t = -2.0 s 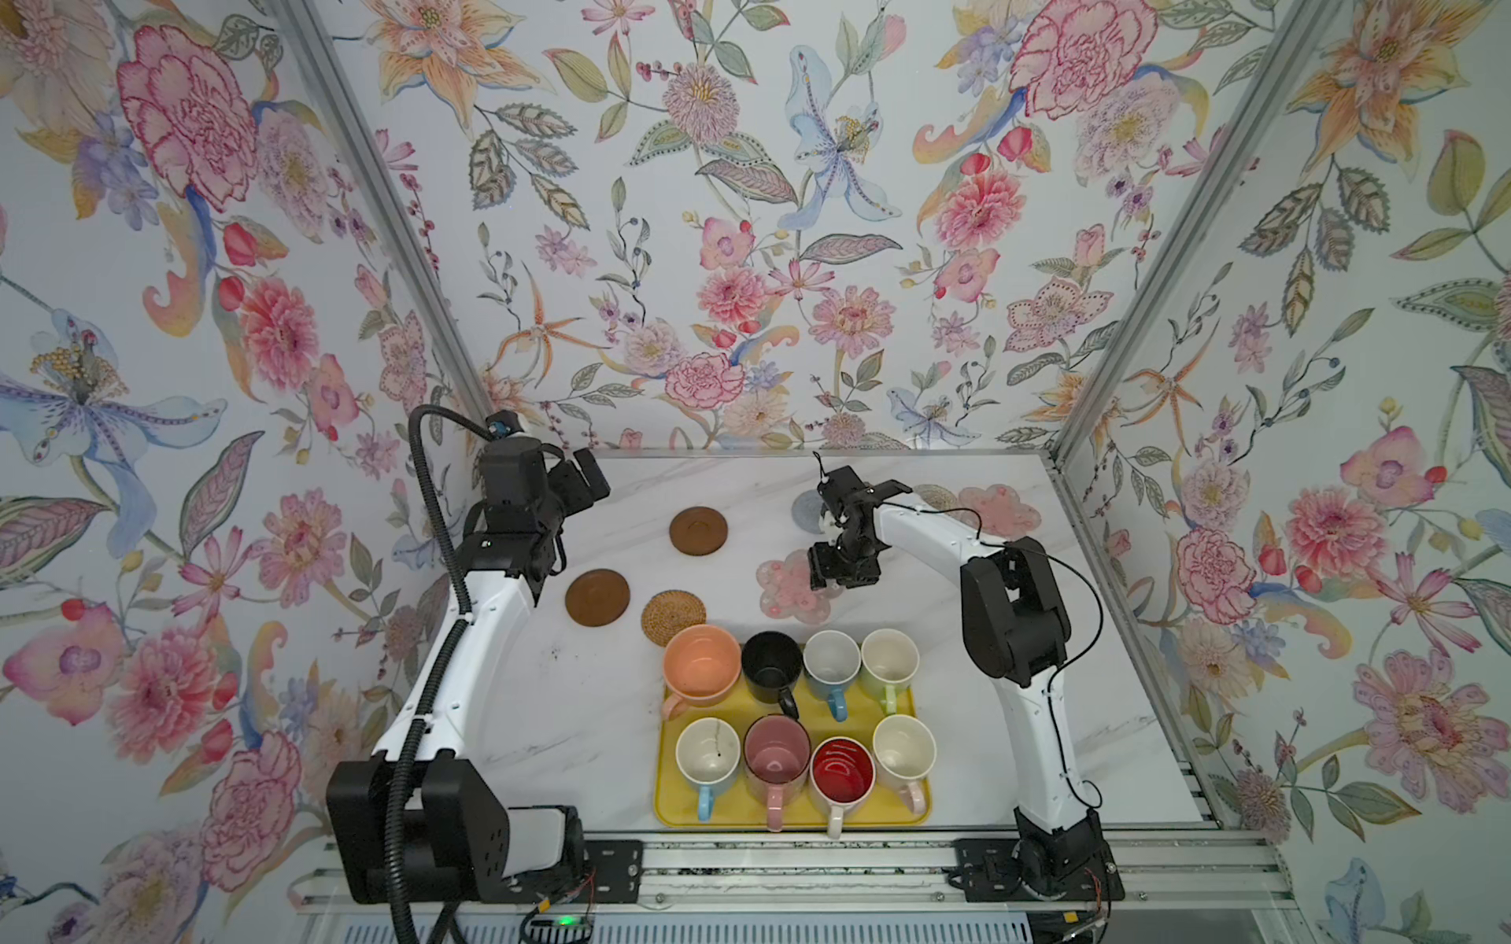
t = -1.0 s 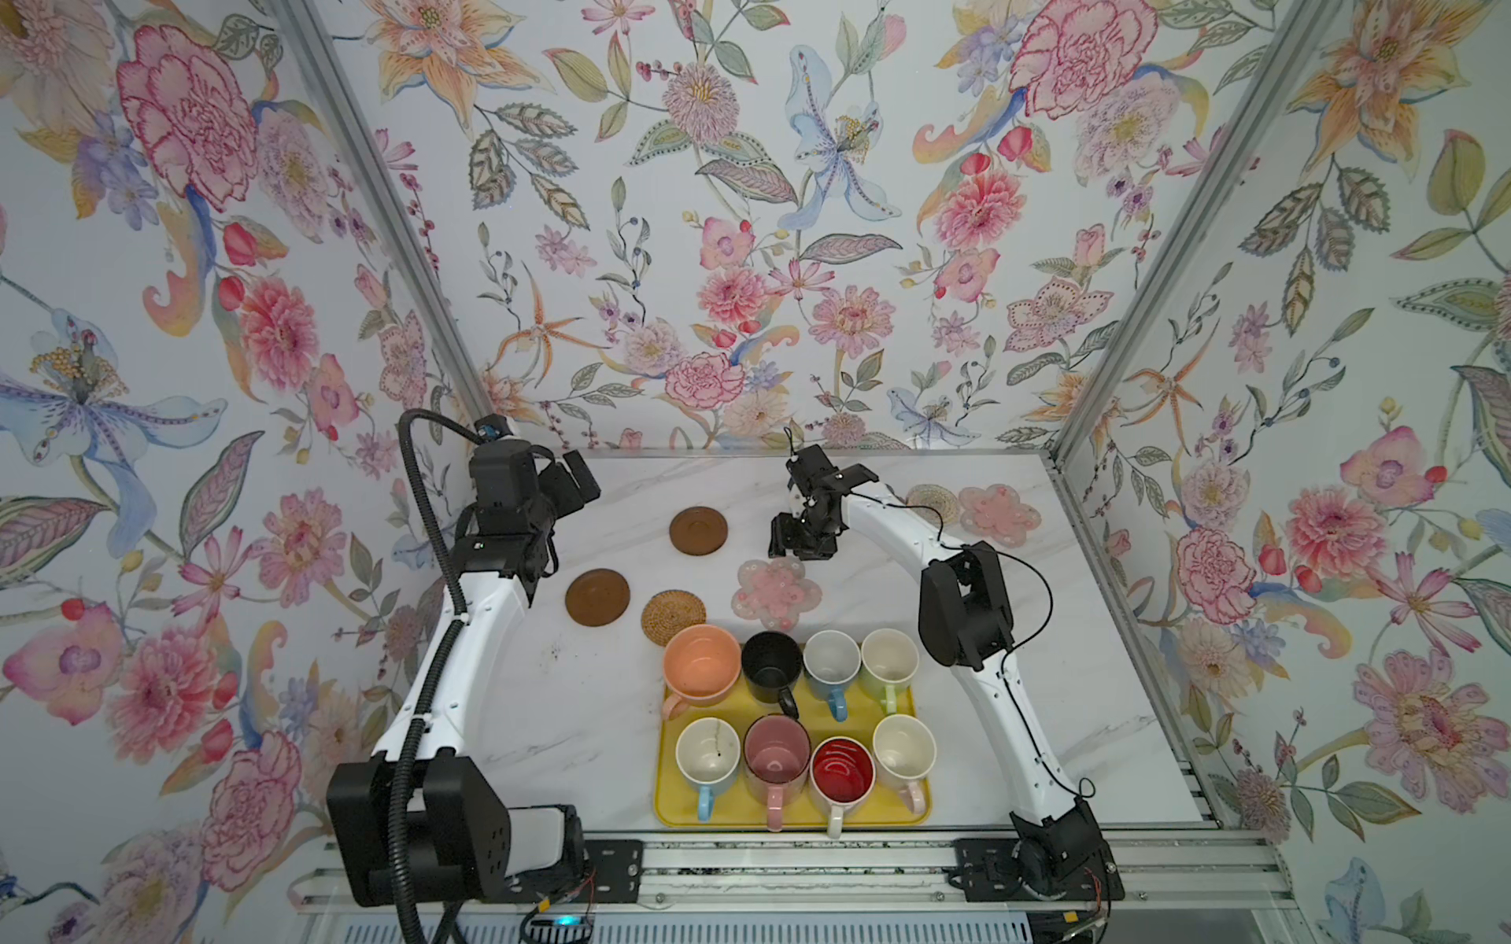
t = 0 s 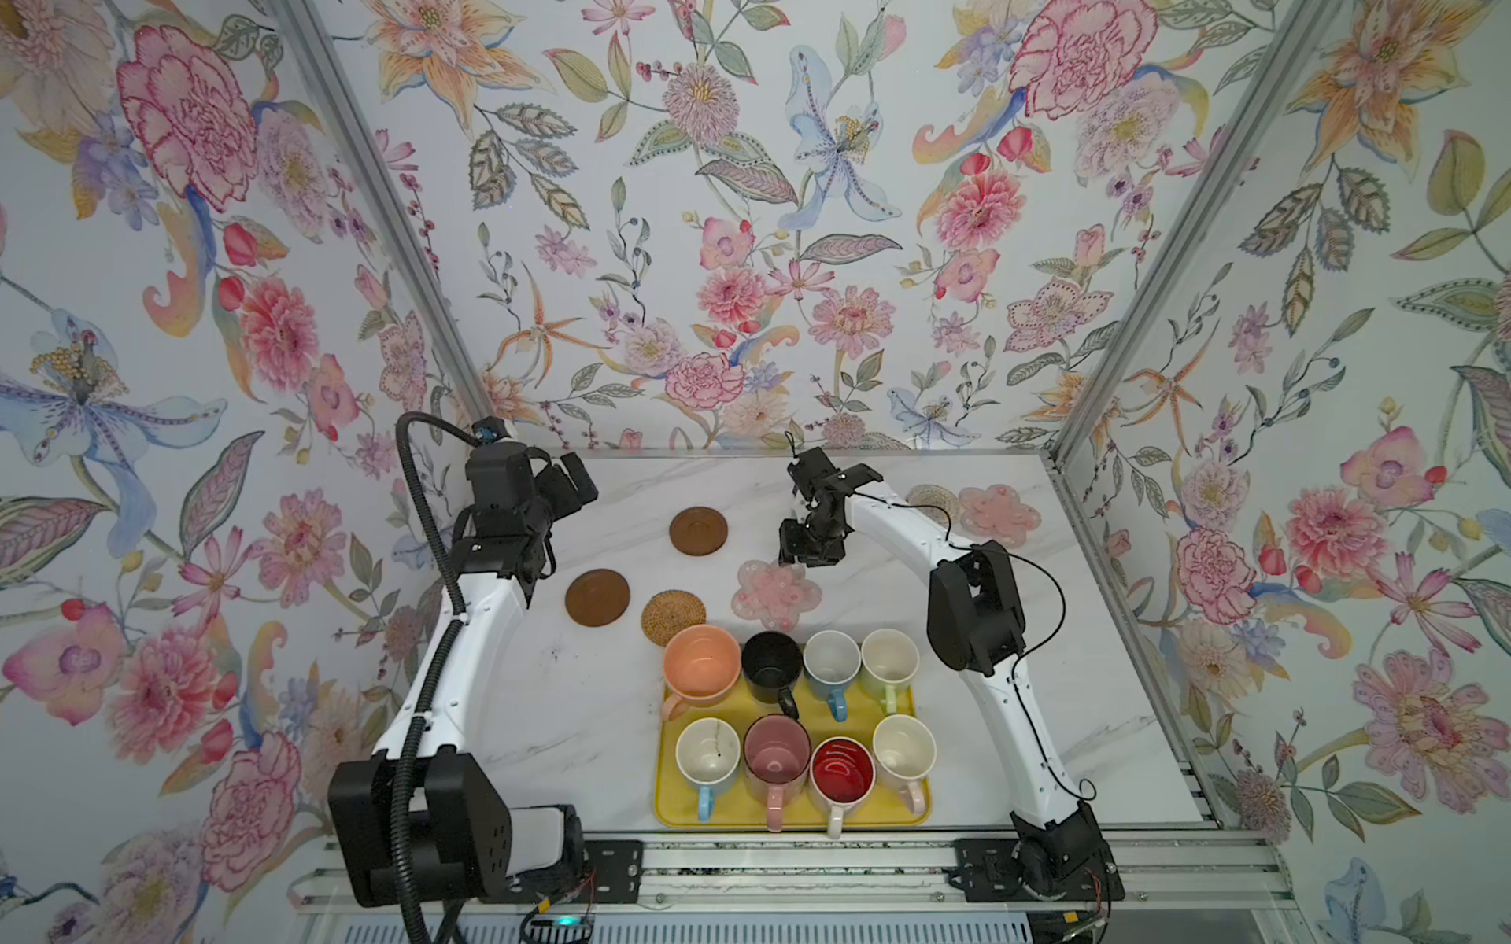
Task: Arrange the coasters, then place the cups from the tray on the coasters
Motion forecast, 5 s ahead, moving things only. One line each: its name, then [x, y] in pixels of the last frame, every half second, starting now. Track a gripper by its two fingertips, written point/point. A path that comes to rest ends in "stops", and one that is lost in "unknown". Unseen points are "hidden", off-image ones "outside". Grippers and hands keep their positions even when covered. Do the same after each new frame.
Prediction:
right gripper: [781, 562]/[796, 564] [767, 559]/[781, 562] [767, 570]/[781, 573] [767, 580]/[780, 585] [767, 590]/[779, 597] [766, 588]/[777, 595] [765, 579]/[777, 586] [766, 562]/[778, 569] [767, 565]/[779, 573] [757, 580]/[769, 588] [754, 579]/[766, 588]

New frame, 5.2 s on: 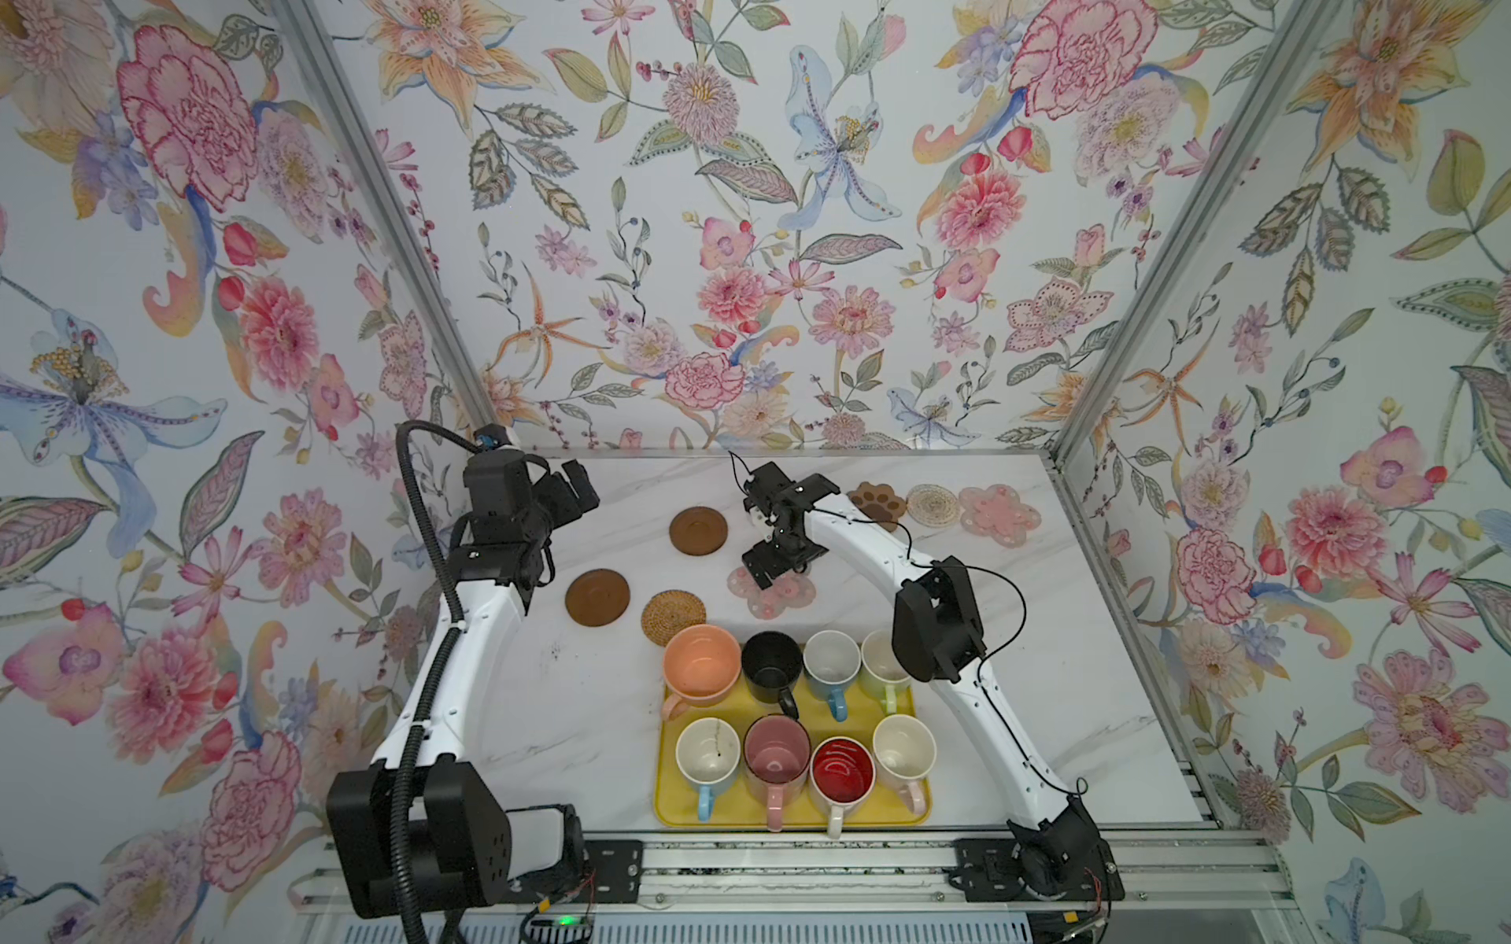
right gripper: [753, 578]/[765, 588] [753, 557]/[765, 566] [777, 543]/[789, 552] [779, 585]/[791, 595] [773, 593]/[786, 603] [768, 586]/[781, 595] [762, 574]/[774, 584] [756, 562]/[768, 572] [764, 573]/[777, 582] [772, 584]/[787, 594] [781, 596]/[797, 606]

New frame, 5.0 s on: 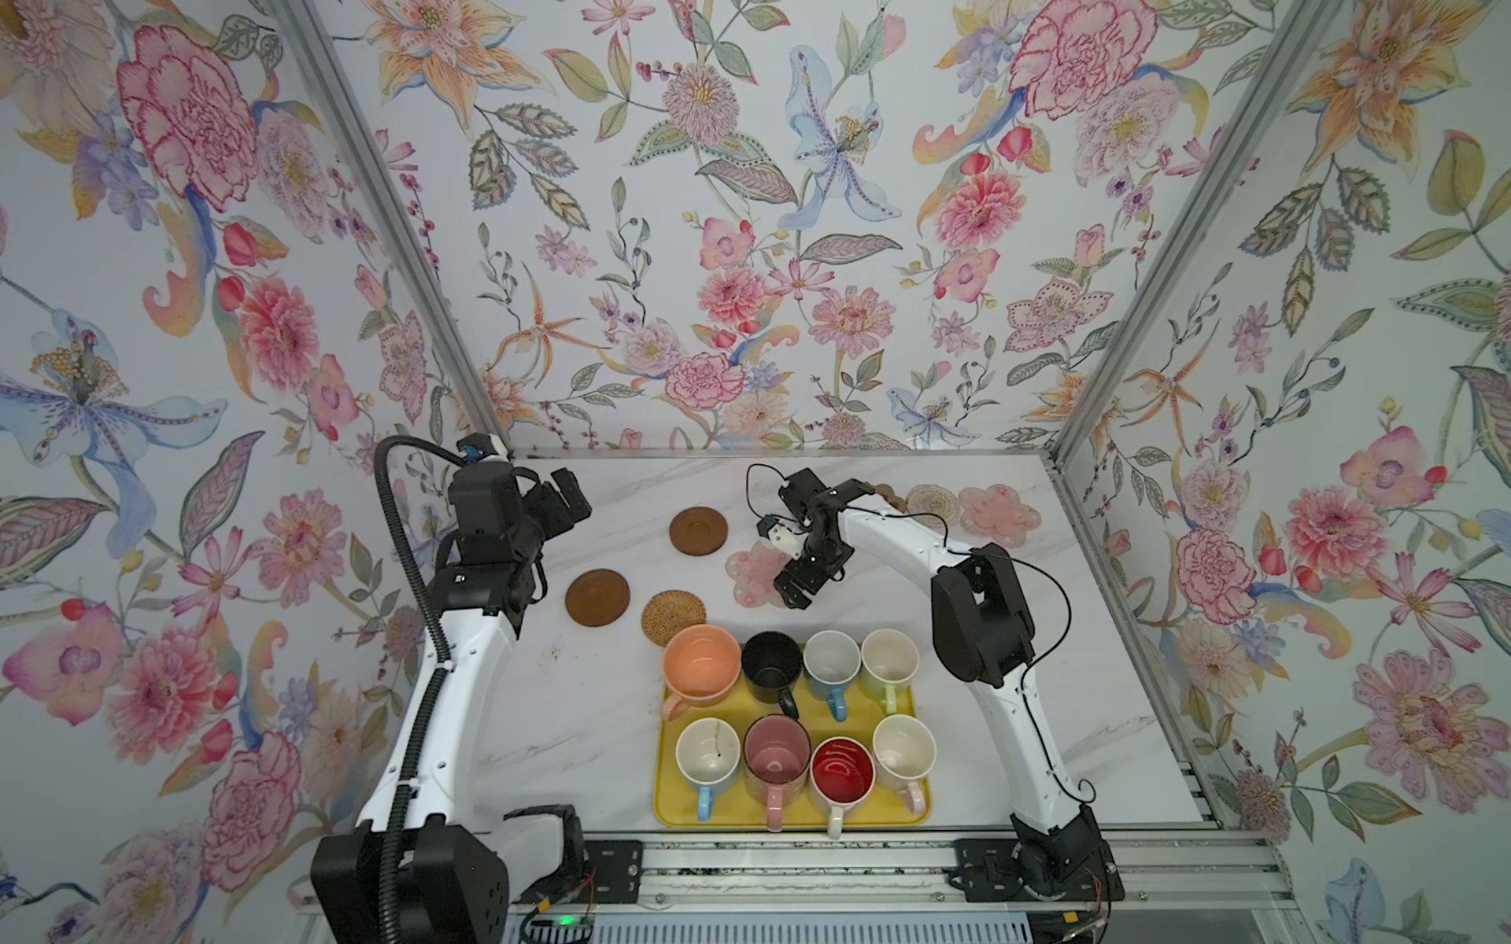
pink flower-shaped coaster: [767, 576] [763, 569] [757, 548] [755, 536] stops
left gripper: [590, 512]/[569, 470] [585, 512]/[564, 470] [583, 513]/[562, 470] [584, 516]/[562, 472] [586, 525]/[564, 483] [587, 535]/[566, 492] [591, 548]/[569, 506] [593, 556]/[571, 516] stops
right gripper: [781, 597]/[798, 607] [775, 595]/[791, 607] [766, 573]/[782, 585] [760, 560]/[773, 572] [759, 546]/[770, 558] [779, 518]/[790, 526] [810, 496]/[822, 499] [806, 505]/[817, 509] [803, 511]/[815, 516] stops

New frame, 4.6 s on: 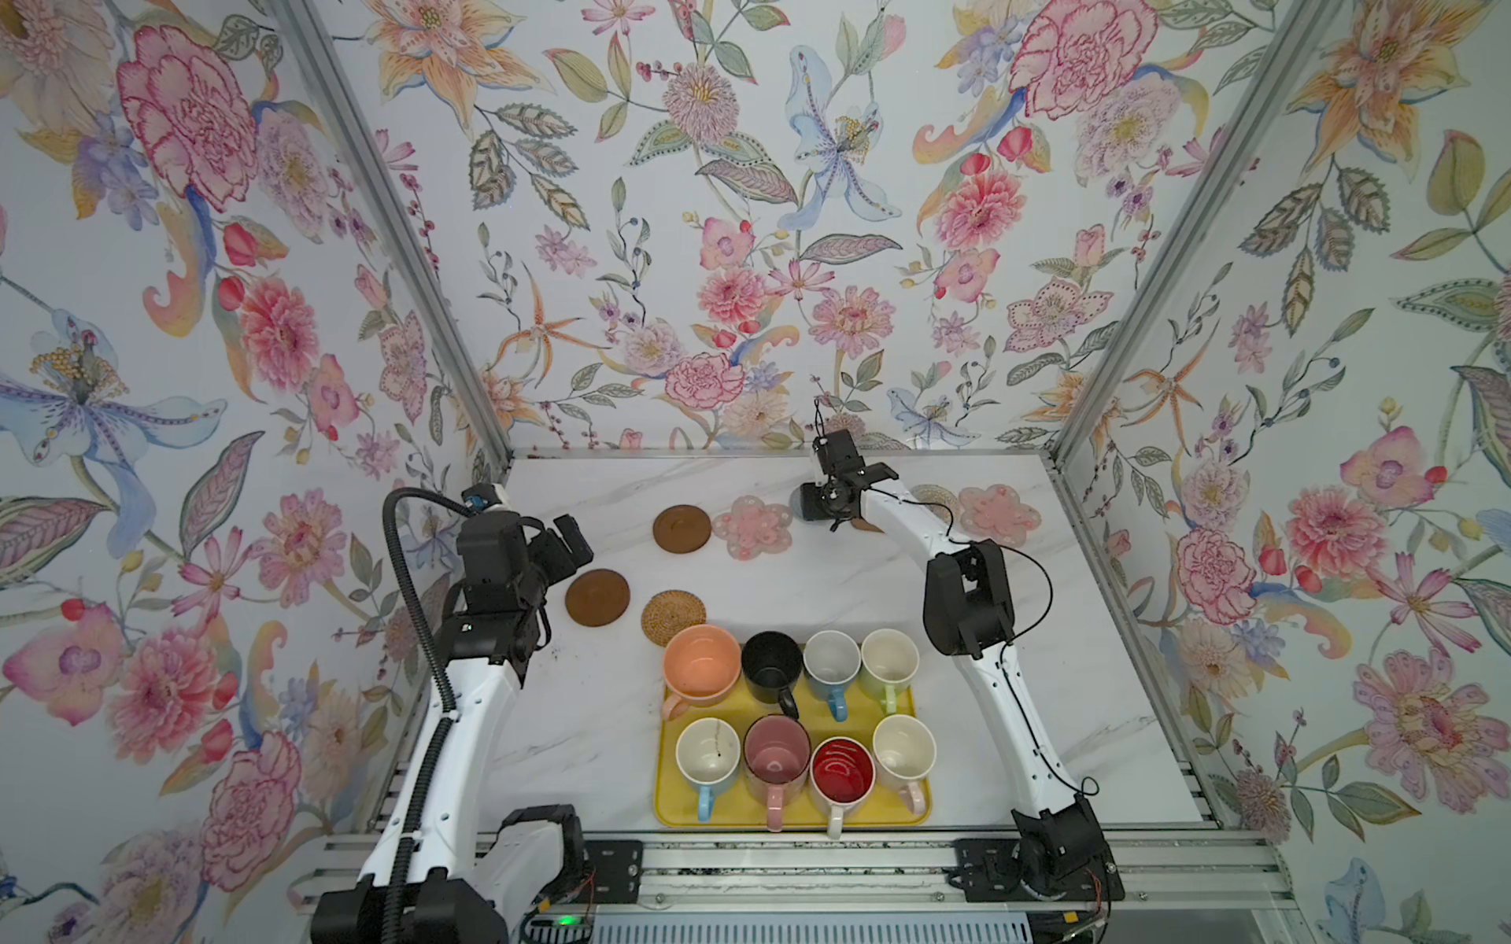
left gripper: [593, 557]/[571, 517] [593, 559]/[569, 519] [597, 566]/[578, 529] [600, 588]/[590, 555] [603, 594]/[594, 564] [606, 599]/[598, 574] [607, 596]/[600, 574] [607, 588]/[600, 566] [633, 611]/[619, 588] [633, 602]/[622, 579] [633, 594]/[625, 570]
right gripper: [803, 514]/[815, 519] [798, 524]/[812, 529] [796, 533]/[810, 538] [805, 477]/[819, 481] [825, 489]/[839, 494] [844, 500]/[859, 507] [855, 508]/[869, 515] [859, 512]/[874, 519] [859, 519]/[874, 524] stops

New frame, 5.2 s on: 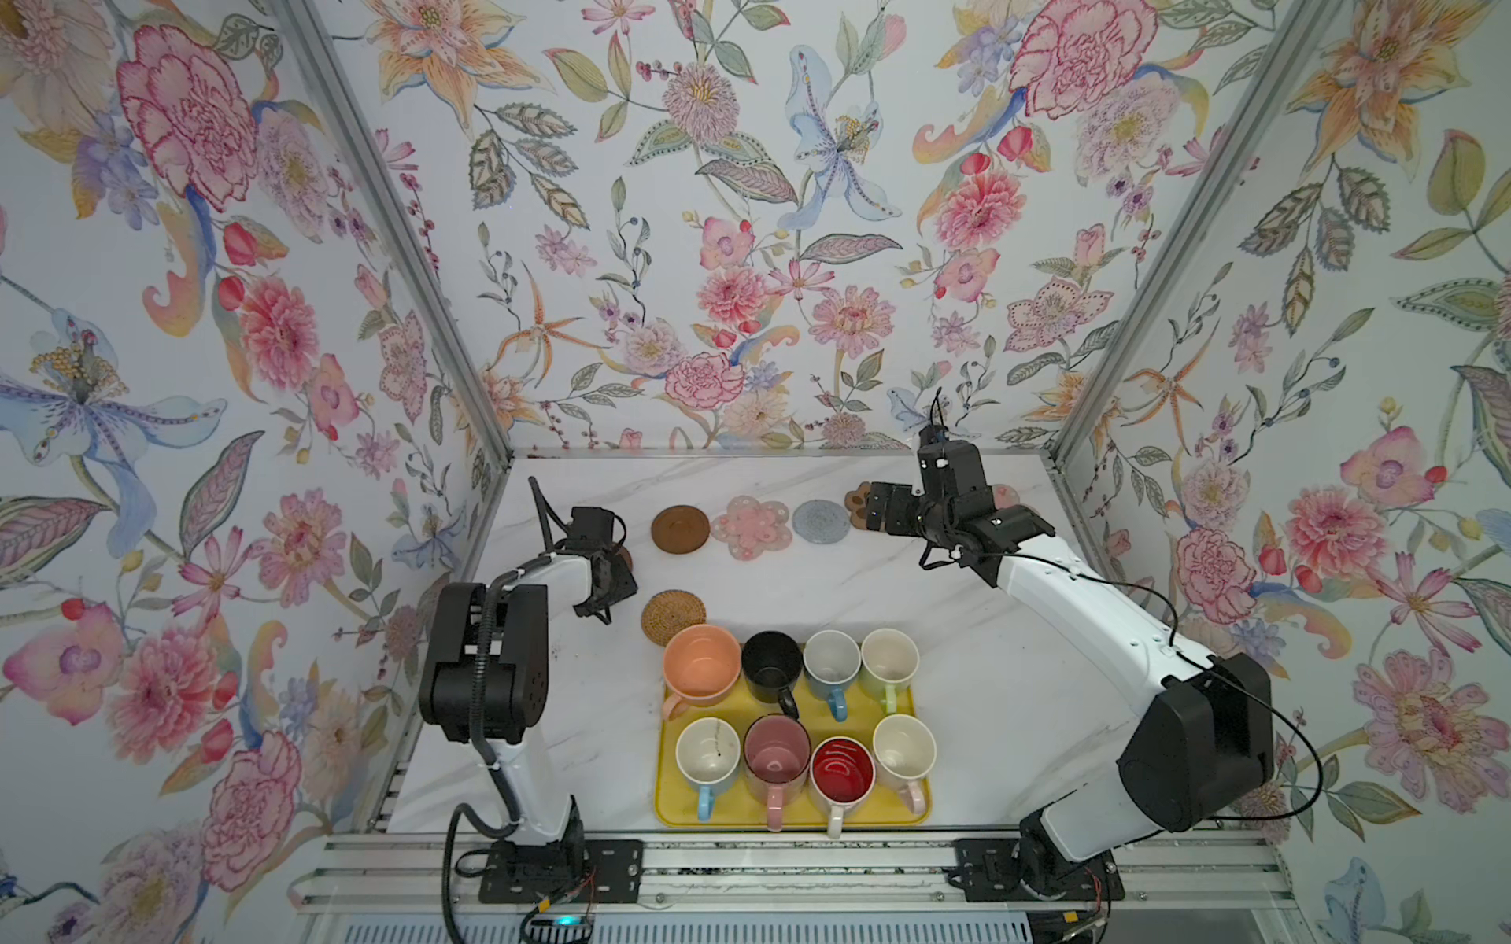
light brown woven coaster: [673, 618] [673, 618] [673, 618] [673, 618] [673, 618] [673, 618] [673, 618] [673, 618] [650, 620] [612, 622] [574, 625]
left gripper: [633, 590]/[626, 566] [600, 573]/[593, 555] [600, 588]/[593, 566] [606, 577]/[598, 555] [613, 566]/[604, 544] [624, 560]/[615, 538] [654, 576]/[643, 550] [674, 596]/[664, 570] [661, 608]/[651, 585] [629, 614]/[619, 591] [597, 619]/[587, 598]

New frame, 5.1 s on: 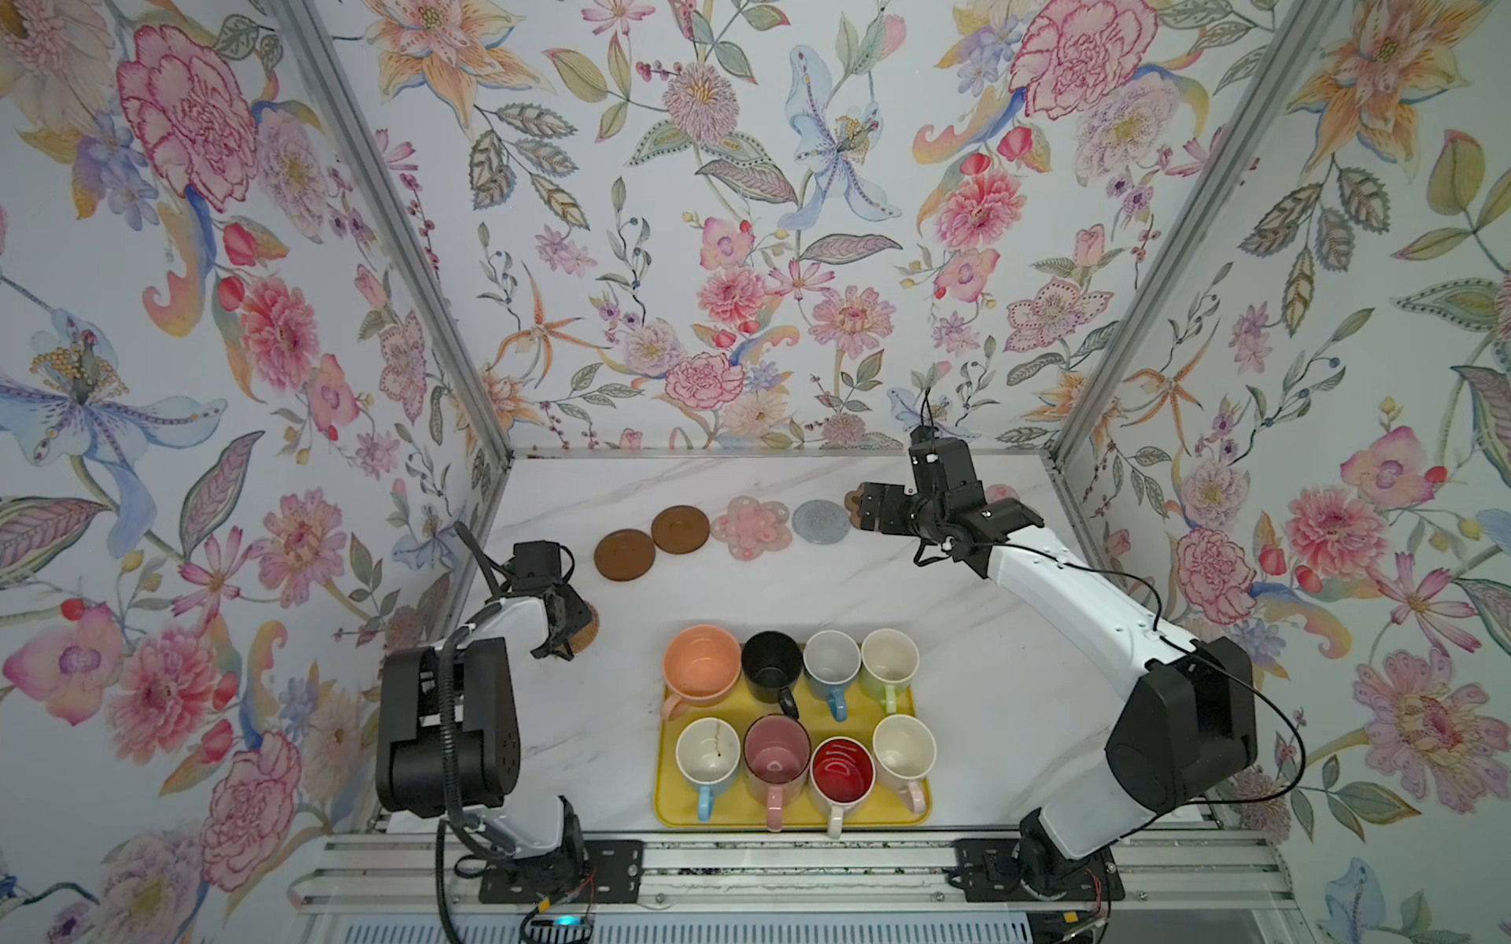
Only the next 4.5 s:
light brown woven coaster: [567, 625] [567, 624] [567, 624] [568, 614] [572, 597] [574, 592] [574, 592] [573, 587] [568, 575] [563, 562]
left gripper: [590, 621]/[581, 599] [593, 628]/[583, 607] [596, 635]/[584, 614] [598, 630]/[586, 609] [594, 609]/[583, 588] [583, 594]/[573, 574] [587, 592]/[575, 571] [601, 598]/[588, 577] [598, 581]/[586, 559] [595, 563]/[584, 542]

